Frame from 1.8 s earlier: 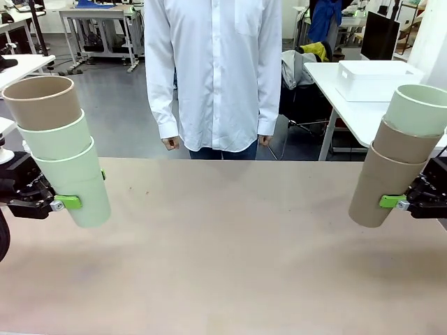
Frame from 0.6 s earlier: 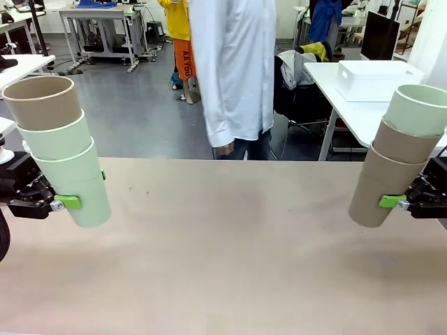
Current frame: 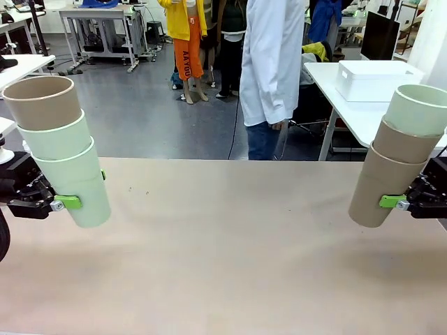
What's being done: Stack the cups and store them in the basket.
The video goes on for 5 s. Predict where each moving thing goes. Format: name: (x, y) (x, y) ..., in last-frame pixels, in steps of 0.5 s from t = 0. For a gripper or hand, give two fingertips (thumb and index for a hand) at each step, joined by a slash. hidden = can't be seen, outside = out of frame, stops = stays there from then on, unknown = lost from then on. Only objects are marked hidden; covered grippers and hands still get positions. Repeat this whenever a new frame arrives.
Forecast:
white plastic basket: (379, 80) (379, 80) (379, 80) (379, 80) (373, 68) (367, 56) (358, 56) (349, 64) (326, 85) (279, 111) (236, 148)
hand on the left: (281, 127)/(277, 129) (302, 126)/(298, 129) (359, 97)/(360, 99) (416, 68)/(422, 69) (401, 58)/(405, 61) (386, 49)/(389, 53) (368, 47)/(372, 51) (344, 51)/(351, 57) (292, 64)/(297, 76) (222, 85)/(220, 99) (166, 119)/(159, 132)
hand on the right: outside outside outside (344, 64)/(341, 72) (347, 48)/(348, 53) (351, 33)/(354, 35) (350, 33)/(356, 34) (355, 40)/(364, 41) (360, 57)/(365, 60) (335, 84)/(340, 91) (306, 120)/(316, 131)

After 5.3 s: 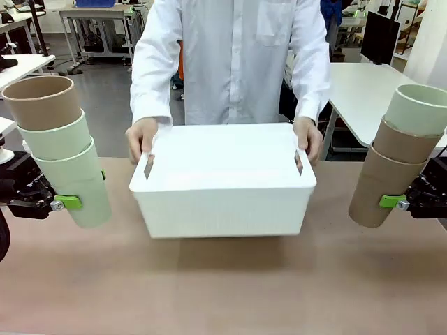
white plastic basket: (223, 180) (230, 205) (232, 202) (231, 202) (232, 204) (233, 201) (232, 202) (230, 201) (232, 201) (235, 201) (237, 201)
stack of two green cups and one brown cup: (64, 150) (64, 150) (64, 150) (64, 150) (64, 150) (64, 150) (69, 132) (105, 102) (174, 121) (206, 162) (228, 182)
hand on the left: (147, 151)/(138, 163) (142, 172)/(135, 184) (145, 168)/(137, 180) (145, 169)/(138, 180) (142, 178)/(135, 188) (140, 193)/(134, 200) (140, 196)/(134, 204) (138, 197)/(132, 205) (139, 198)/(133, 207) (142, 200)/(135, 208) (145, 200)/(138, 207)
hand on the right: (303, 147)/(312, 161) (312, 172)/(321, 182) (316, 167)/(325, 179) (318, 172)/(327, 184) (318, 165)/(328, 178) (314, 147)/(325, 161) (312, 149)/(323, 163) (310, 148)/(321, 163) (312, 150)/(322, 163) (314, 152)/(324, 165) (316, 153)/(326, 166)
robot's left gripper: (81, 202)/(103, 175) (81, 202)/(103, 175) (81, 202)/(103, 175) (81, 202)/(103, 175) (81, 202)/(103, 175) (81, 202)/(103, 175) (79, 189)/(102, 165) (103, 153)/(124, 140) (162, 167)/(171, 155) (186, 204)/(190, 188) (208, 213)/(208, 195)

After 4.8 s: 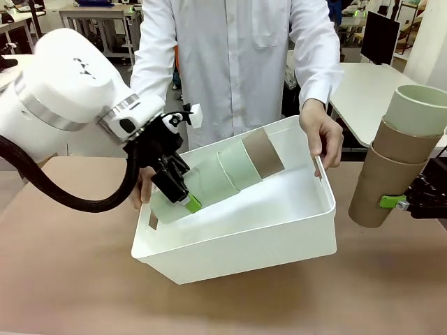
white plastic basket: (237, 202) (237, 200) (240, 197) (242, 195) (242, 195) (242, 195) (236, 194) (230, 193) (229, 192) stops
stack of two green cups and one brown cup: (219, 176) (242, 191) (243, 197) (245, 203) (237, 216) (230, 230) (222, 226) (215, 223) (215, 223) (227, 225) (246, 230)
hand on the left: (145, 201)/(138, 208) (145, 199)/(138, 205) (148, 197)/(141, 203) (151, 195)/(145, 202) (150, 194)/(144, 202) (149, 193)/(144, 202) (142, 179)/(137, 188) (135, 164)/(129, 174) (137, 155)/(131, 167) (143, 140)/(136, 153) (152, 125)/(145, 140)
hand on the right: (316, 154)/(326, 167) (316, 151)/(326, 165) (318, 148)/(328, 162) (321, 146)/(330, 159) (321, 150)/(331, 162) (321, 154)/(331, 165) (322, 157)/(332, 169) (324, 161)/(333, 172) (323, 170)/(331, 181) (321, 181)/(327, 191) (321, 191)/(327, 199)
robot's left gripper: (198, 210)/(201, 193) (222, 220)/(219, 200) (227, 229)/(223, 208) (230, 232)/(226, 209) (227, 220)/(226, 196) (188, 188)/(198, 167) (59, 136)/(82, 109) (14, 134)/(40, 104) (19, 136)/(45, 106) stops

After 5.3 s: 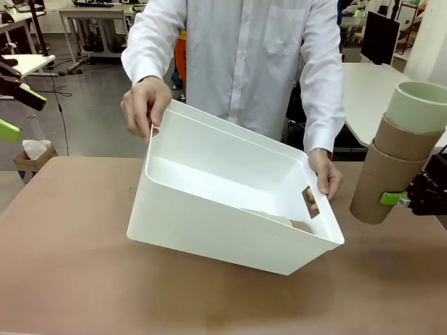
white plastic basket: (230, 191) (232, 190) (234, 189) (237, 188) (239, 188) (240, 187) (241, 187) (241, 186) (240, 185) (224, 184) (232, 183)
stack of two green cups and one brown cup: (249, 232) (252, 231) (254, 230) (256, 229) (258, 228) (260, 227) (261, 226) hidden hidden (244, 222) (253, 220)
stack of two brown cups and one green cup: (397, 152) (364, 134) (331, 115) (298, 97) (263, 121) (255, 133) (256, 137) (251, 143) (247, 149) (234, 154) (229, 161)
hand on the left: (156, 125)/(149, 140) (158, 123)/(151, 138) (160, 122)/(153, 137) (162, 120)/(155, 135) (164, 121)/(157, 137) (166, 121)/(159, 136) (167, 121)/(160, 136) (167, 121)/(160, 136) (166, 121)/(159, 135) (150, 127)/(142, 135) (152, 125)/(144, 135)
hand on the right: (324, 193)/(330, 200) (326, 191)/(332, 198) (328, 190)/(334, 197) (330, 189)/(336, 196) (332, 188)/(337, 196) (333, 188)/(338, 195) (333, 187)/(339, 195) (332, 187)/(338, 194) (331, 186)/(337, 194) (316, 190)/(321, 196) (327, 184)/(332, 192)
robot's right gripper: (361, 176)/(381, 199) (386, 128)/(406, 148) (356, 101)/(367, 118) (306, 125)/(309, 146) (281, 140)/(282, 161) (272, 150)/(272, 173) (274, 151)/(274, 174) (272, 152)/(272, 176) (266, 159)/(265, 180) (253, 160)/(251, 181) (250, 168)/(248, 189)

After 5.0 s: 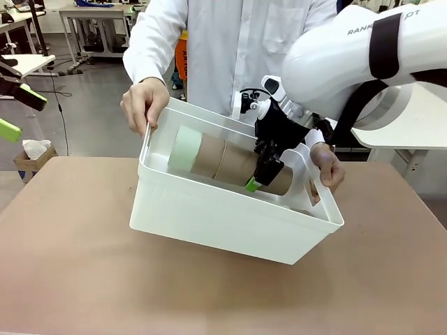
white plastic basket: (232, 183) (231, 184) (232, 187) (233, 191) (234, 191) (232, 188) (229, 184) (226, 176) (225, 154) (224, 131) (223, 114)
stack of two green cups and one brown cup: (253, 220) (253, 221) (253, 223) (253, 226) (255, 225) (253, 220) (251, 213) (249, 208) hidden hidden hidden
stack of two brown cups and one green cup: (229, 161) (227, 169) (231, 180) (239, 192) (241, 193) (241, 190) (241, 185) (240, 177) (234, 155) (227, 132) (224, 113)
hand on the left: (152, 125)/(144, 135) (150, 127)/(142, 137) (151, 132)/(143, 142) (153, 139)/(145, 149) (149, 141)/(142, 152) (145, 144)/(139, 153) (141, 146)/(135, 154) (140, 144)/(135, 150) (148, 122)/(143, 128) (157, 100)/(152, 106) (164, 85)/(160, 89)
hand on the right: (327, 184)/(332, 192) (327, 186)/(332, 193) (327, 190)/(332, 197) (327, 194)/(333, 200) (327, 188)/(333, 196) (325, 179)/(331, 187) (322, 168)/(328, 178) (317, 155)/(323, 166) (307, 132)/(313, 142) (297, 109)/(303, 118) (287, 92)/(292, 100)
robot's right gripper: (250, 168)/(248, 189) (247, 176)/(245, 196) (246, 179)/(244, 200) (250, 172)/(248, 196) (285, 145)/(285, 167) (349, 99)/(348, 115) (388, 84)/(389, 101) (384, 88)/(386, 105) stops

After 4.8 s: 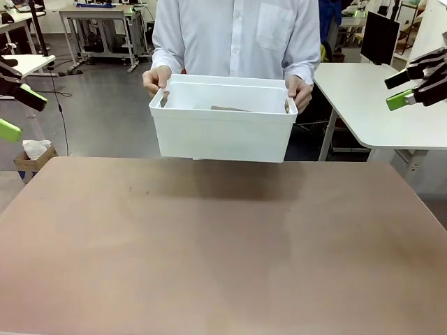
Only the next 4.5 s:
white plastic basket: (223, 118) (224, 112) (240, 105) (291, 91) (340, 72) (360, 60) (371, 70) (379, 81) stops
stack of two brown cups and one green cup: (223, 119) (230, 108) (240, 102) (289, 88) (341, 70) (361, 60) (369, 69) (376, 80) stops
hand on the left: (162, 87)/(158, 92) (165, 85)/(161, 90) (178, 80)/(175, 86) (246, 71)/(245, 78) (323, 60)/(322, 66) (368, 52)/(365, 59) (389, 63)/(385, 69) (398, 76)/(395, 83) (383, 90)/(381, 97) (324, 121)/(321, 125)
hand on the right: (291, 96)/(297, 104) (284, 89)/(290, 96) (294, 80)/(300, 83) (328, 63)/(335, 65) (356, 43)/(362, 45) (353, 34)/(359, 35) (356, 45)/(361, 47) (365, 57)/(370, 58) (346, 62)/(350, 64) outside

